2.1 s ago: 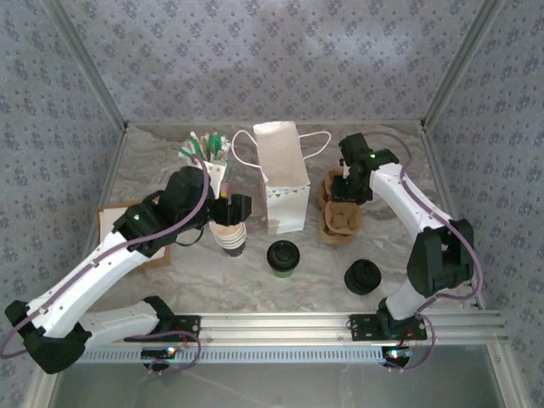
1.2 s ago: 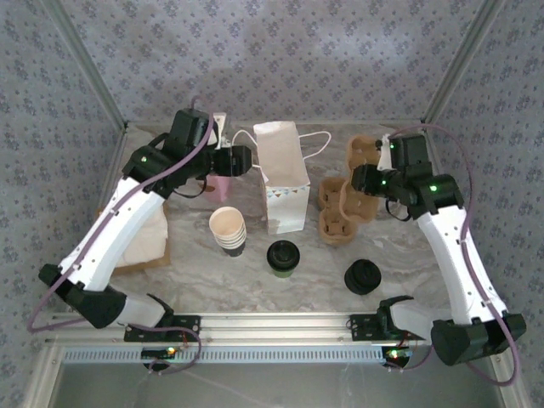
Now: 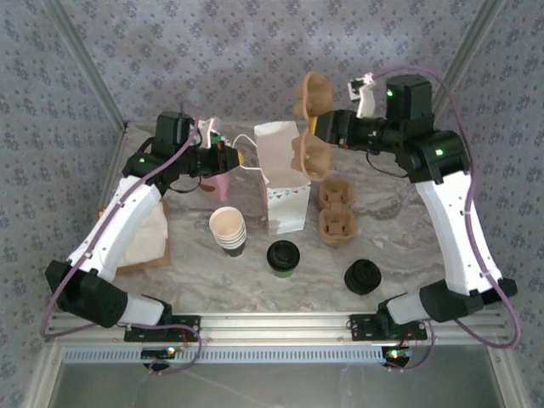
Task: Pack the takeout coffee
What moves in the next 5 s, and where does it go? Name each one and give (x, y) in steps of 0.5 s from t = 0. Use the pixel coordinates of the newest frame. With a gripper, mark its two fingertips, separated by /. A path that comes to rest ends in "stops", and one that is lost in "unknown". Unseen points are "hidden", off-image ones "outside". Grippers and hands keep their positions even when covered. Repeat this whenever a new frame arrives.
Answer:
brown pulp cup carrier: (313, 127) (287, 127) (282, 135) (283, 148) (286, 152) (286, 154) (288, 159) (291, 164) (292, 166) stops
robot's right gripper: (312, 126)/(321, 129) (285, 126)/(294, 130) (279, 133)/(288, 137) (277, 145)/(286, 149) (280, 149)/(290, 152) (280, 149)/(289, 152) (282, 156)/(292, 158) (282, 164)/(293, 165) (284, 164)/(295, 164) (285, 167)/(297, 166) (284, 170)/(295, 168)

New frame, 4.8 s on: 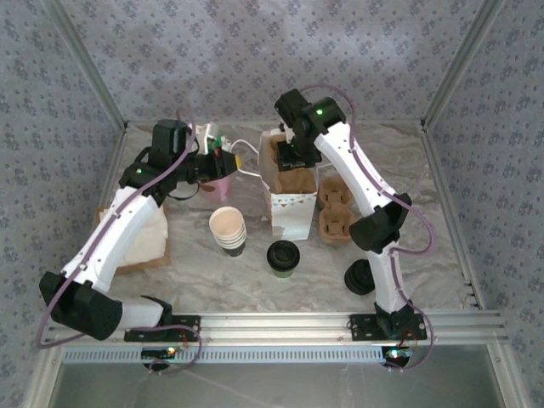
brown pulp cup carrier: (292, 168) (292, 173) (292, 178) (292, 183) (291, 187) (290, 190) (289, 193) (289, 194) (288, 194) (286, 194) (282, 194)
robot's right gripper: (285, 169)/(297, 168) (285, 174)/(297, 171) (285, 179)/(296, 175) (283, 183)/(294, 180) (283, 191)/(294, 188) (281, 196)/(292, 193) (279, 196)/(291, 194) (277, 197)/(293, 194) (276, 196)/(293, 192) (270, 187)/(291, 183) (264, 176)/(288, 172)

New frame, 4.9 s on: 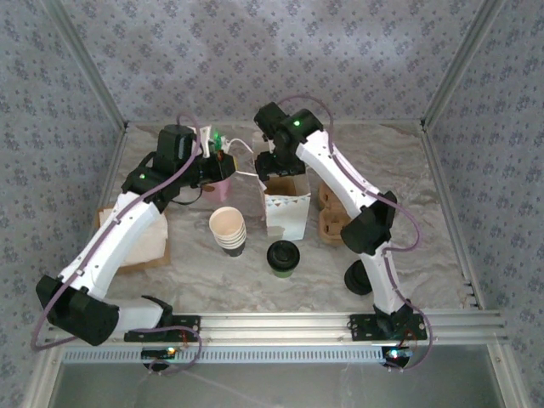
robot's left gripper: (235, 164)/(235, 164) (232, 164)/(233, 164) (225, 159)/(238, 156) (214, 157)/(238, 155) (197, 189)/(221, 189) (205, 198)/(229, 196) (213, 209)/(236, 209) (229, 229)/(251, 237) (244, 232)/(267, 243) (236, 230)/(260, 243) (221, 230)/(245, 246)
robot's right gripper: (265, 178)/(288, 174) (263, 164)/(288, 161) (269, 150)/(296, 147) (298, 166)/(329, 160) (321, 188)/(352, 180) (315, 199)/(346, 193) (301, 223)/(329, 217) (296, 236)/(325, 226) (293, 240)/(318, 230) (283, 252)/(305, 236) (277, 255)/(297, 235)

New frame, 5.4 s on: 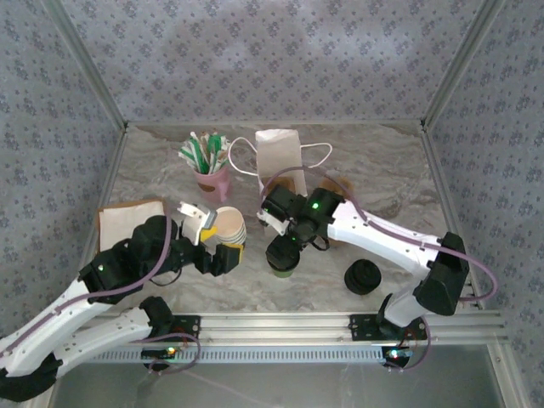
robot's right gripper: (278, 258)/(297, 235) (276, 266)/(293, 241) (276, 266)/(291, 245) stops

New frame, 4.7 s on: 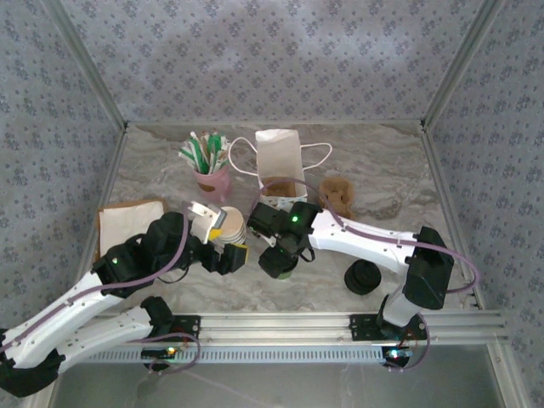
brown pulp cup carrier: (280, 195) (280, 195) (280, 195) (280, 195) (280, 195) (280, 195) (280, 195) (280, 195) (281, 203) (283, 214) (286, 220)
white paper bag with handles: (281, 184) (281, 184) (281, 184) (281, 184) (281, 184) (281, 184) (281, 184) (281, 184) (284, 192) (287, 202) (289, 209)
green coffee cup with black lid: (282, 260) (282, 260) (282, 259) (284, 258) (291, 257) (309, 252) (329, 245) (342, 240) (348, 238) (354, 234) (363, 215)
robot's left gripper: (222, 232)/(247, 248) (222, 232)/(247, 248) (222, 232)/(247, 248) (223, 231)/(247, 247) (218, 224)/(244, 239) (215, 152)/(249, 163) (243, 108)/(270, 109) (270, 122)/(287, 117) (273, 146)/(289, 140) (269, 160)/(285, 156) (266, 160)/(284, 159)
robot's right gripper: (273, 267)/(293, 246) (273, 266)/(292, 246) (274, 263)/(290, 247) (276, 261)/(292, 245) (280, 262)/(296, 247) (301, 257)/(319, 242) (326, 245)/(347, 234) (339, 241)/(362, 232) (344, 239)/(367, 232) (349, 236)/(372, 230) (363, 219)/(389, 214)

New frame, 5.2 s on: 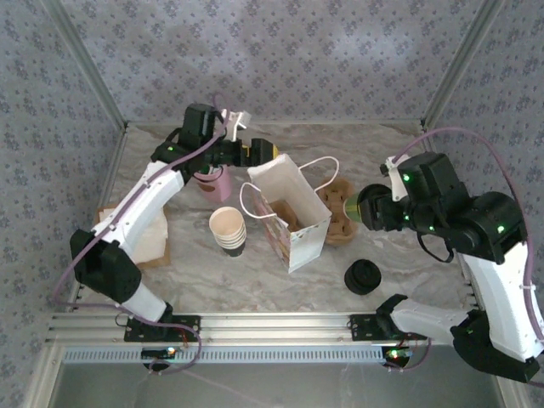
green coffee cup with black lid: (367, 205) (345, 190) (320, 189) (303, 190) (296, 195) (295, 202) (298, 209) (300, 213) (302, 218) (302, 219) (298, 223)
robot's left gripper: (256, 155)/(276, 153) (244, 147)/(264, 145) (251, 149)/(269, 146) (256, 162)/(273, 160) (249, 172)/(266, 172) (225, 162)/(248, 167) (227, 167)/(251, 177) (225, 170)/(248, 184) stops
robot's right gripper: (367, 208)/(393, 202) (347, 195)/(371, 187) (316, 192)/(338, 181) (304, 193)/(325, 181) (294, 196)/(315, 184) (287, 199)/(308, 186) (291, 206)/(312, 194) (292, 212)/(312, 201) (292, 219)/(311, 208) (292, 222)/(311, 211) (289, 226)/(308, 215)

